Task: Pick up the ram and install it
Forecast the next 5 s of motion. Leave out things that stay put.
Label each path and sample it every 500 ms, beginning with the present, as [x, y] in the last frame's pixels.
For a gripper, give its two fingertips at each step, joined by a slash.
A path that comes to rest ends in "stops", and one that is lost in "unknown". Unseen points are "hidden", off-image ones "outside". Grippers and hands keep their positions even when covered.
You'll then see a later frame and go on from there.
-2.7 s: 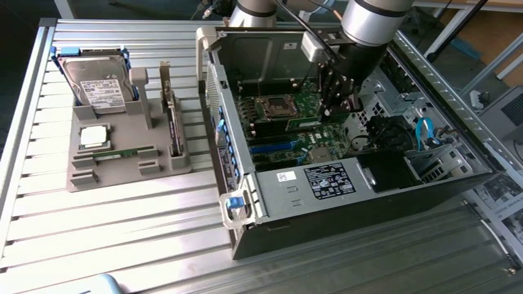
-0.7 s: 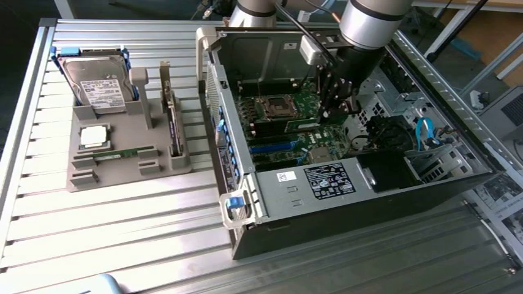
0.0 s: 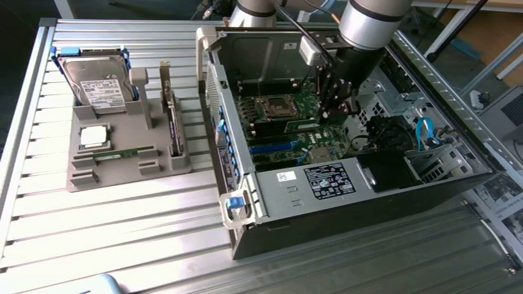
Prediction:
green RAM stick: [316, 123] [316, 124] [315, 124] [315, 124] [315, 124] [314, 124] [312, 123] [312, 123] [310, 123] [307, 123] [305, 122]
gripper: [321, 120]/[322, 121] [321, 121]/[321, 122] [321, 121]/[321, 122] [320, 121]/[321, 122] [320, 121]/[320, 122] [319, 120]/[319, 121] [318, 120]/[318, 121] [317, 120]/[317, 121] [316, 120]/[316, 121] [313, 120]/[314, 121] [310, 119]/[310, 120]

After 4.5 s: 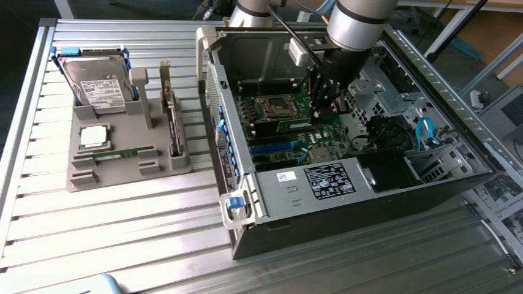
green RAM stick: [307, 123] [305, 122] [302, 121] [299, 121] [296, 120] [294, 119] [291, 119] [289, 120] [288, 121] stops
gripper: [313, 120]/[314, 121] [310, 119]/[310, 120] [305, 119]/[306, 120] [301, 119]/[302, 120] [300, 117]/[300, 118] [298, 116]/[298, 117] [296, 117]/[296, 117] [294, 117]/[295, 117] [293, 118]/[294, 118] stops

